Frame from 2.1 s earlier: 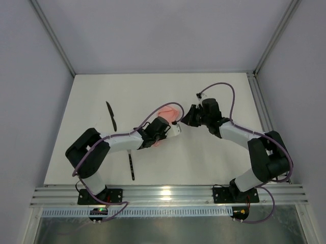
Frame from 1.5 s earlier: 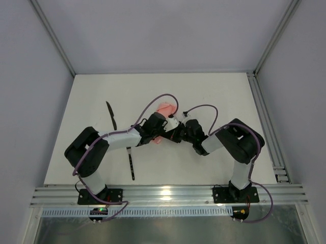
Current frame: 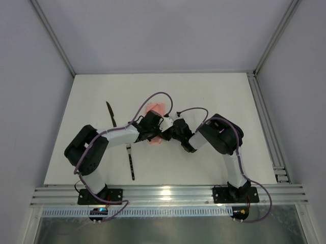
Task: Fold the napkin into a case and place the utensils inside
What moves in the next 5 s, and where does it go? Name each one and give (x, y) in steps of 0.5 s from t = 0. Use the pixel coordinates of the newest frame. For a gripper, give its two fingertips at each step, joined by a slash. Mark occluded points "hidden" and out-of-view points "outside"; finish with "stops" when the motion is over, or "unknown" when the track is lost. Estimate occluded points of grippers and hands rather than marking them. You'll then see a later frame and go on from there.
pink napkin: (155, 123) (159, 125) (159, 125) (160, 125) (160, 125) (160, 125) (160, 125) (160, 126) (162, 128) (164, 129) (168, 129)
robot's left gripper: (152, 132)/(153, 134) (155, 134)/(156, 136) (156, 134)/(156, 137) (157, 136)/(157, 138) (158, 135)/(158, 136) (159, 134)/(158, 139) (160, 134)/(161, 143) (168, 130)/(169, 142) (150, 114)/(155, 120) (143, 116)/(148, 123) (150, 122)/(155, 129)
robot's right gripper: (152, 131)/(152, 131) (163, 136)/(163, 136) (169, 125)/(174, 127) (163, 119)/(171, 123) (165, 122)/(167, 123) (166, 124)/(166, 124) (166, 124)/(166, 124) (166, 124)/(166, 124) (166, 124)/(166, 124) (167, 124)/(167, 124) (168, 123)/(168, 123)

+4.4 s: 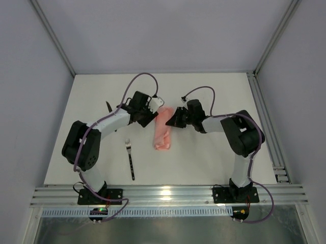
pink napkin: (164, 129) (166, 129) (188, 125) (185, 130) (180, 133) (178, 134) (176, 135) stops
robot's left gripper: (143, 117)/(148, 123) (150, 122)/(155, 129) (134, 113)/(141, 120) (117, 108)/(125, 114) (116, 109)/(124, 115) (122, 102)/(131, 108) (158, 109)/(165, 116) (158, 121)/(160, 123) (156, 121)/(158, 124) (152, 112)/(158, 119) (105, 107)/(115, 110)
robot's right gripper: (167, 124)/(167, 124) (168, 123)/(168, 123) (185, 117)/(185, 117) (182, 127)/(182, 127) (168, 137)/(173, 129) (155, 148)/(170, 137) (181, 145)/(181, 145) (173, 149)/(173, 149) (176, 148)/(176, 148) (180, 151)/(180, 151) (176, 137)/(183, 135)

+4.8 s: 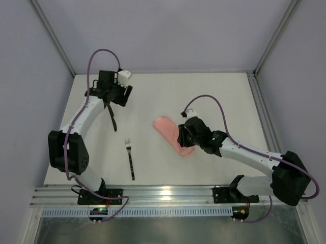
robot's left gripper: (119, 97)/(129, 102) (111, 123)/(120, 126) (126, 153)/(132, 160) (128, 156)/(132, 161) (130, 153)/(133, 157) (130, 149)/(138, 156) (133, 150)/(135, 152) (139, 152)/(139, 152) (175, 136)/(175, 136) (186, 156)/(186, 156) (189, 156)/(189, 156)
robot's right gripper: (178, 140)/(183, 139) (178, 138)/(186, 136) (178, 140)/(186, 138) (181, 140)/(189, 139) (183, 140)/(191, 138) (184, 139)/(192, 137) (184, 139)/(192, 137) (185, 137)/(194, 135) (206, 123)/(214, 124) (212, 122)/(220, 123) (210, 126)/(218, 127)

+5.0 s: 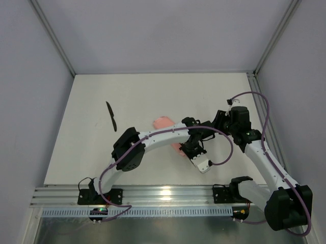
robot's left gripper: (189, 156)/(189, 156) (185, 147)/(185, 147) (186, 138)/(184, 140) (184, 136)/(178, 143) (169, 114)/(171, 123) (151, 109)/(156, 114) (151, 115)/(155, 119) (153, 117)/(154, 118) stops
robot's right gripper: (210, 126)/(218, 127) (209, 127)/(216, 128) (204, 135)/(211, 136) (200, 135)/(204, 136) (194, 147)/(199, 149) (195, 149)/(198, 151) (194, 147)/(196, 148) (193, 144)/(193, 144) (190, 139)/(190, 139) (192, 139)/(192, 139) (188, 137)/(188, 137)

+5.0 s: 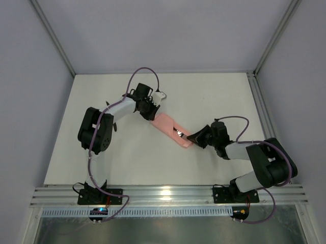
black knife: (112, 116) (112, 116) (112, 116) (112, 116) (112, 116) (112, 116) (112, 116) (115, 116) (120, 119) (140, 120) (180, 133)
robot's left gripper: (153, 118)/(154, 120) (153, 118)/(154, 119) (153, 118)/(154, 120) (143, 109)/(149, 114) (93, 93)/(111, 99) (96, 110)/(113, 110) (107, 118)/(121, 119) (115, 120)/(116, 120) (118, 125)/(118, 125) (131, 126)/(131, 126) (180, 129)/(180, 129)
robot's right gripper: (188, 137)/(188, 137) (190, 133)/(190, 133) (189, 134)/(189, 134) (190, 128)/(194, 133) (199, 113)/(213, 116) (200, 110)/(216, 111) (193, 119)/(207, 118) (198, 117)/(211, 117) (201, 118)/(214, 118) (201, 119)/(214, 118) (217, 112)/(230, 115)

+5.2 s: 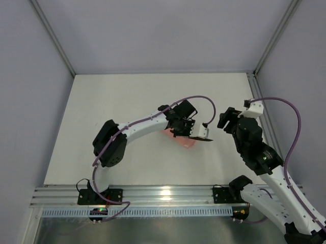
black knife: (194, 138) (196, 145) (193, 146) (185, 141) (183, 139) (183, 139) (183, 138) (182, 138) (178, 135) (175, 133) (172, 131)
robot's left gripper: (185, 135)/(185, 135) (189, 141)/(189, 141) (182, 140)/(182, 141) (176, 134)/(176, 135) (175, 130)/(173, 133) (176, 130)/(174, 133) (157, 106)/(158, 109) (141, 111)/(144, 113) (143, 113)/(145, 115) stops
robot's right gripper: (222, 114)/(235, 117) (226, 120)/(239, 124) (221, 122)/(234, 126) (212, 128)/(225, 131) (212, 146)/(213, 147) (206, 148)/(206, 148) (200, 152)/(200, 152) (197, 148)/(197, 148) (199, 147)/(199, 147) (192, 143)/(192, 143) (188, 140)/(188, 140)

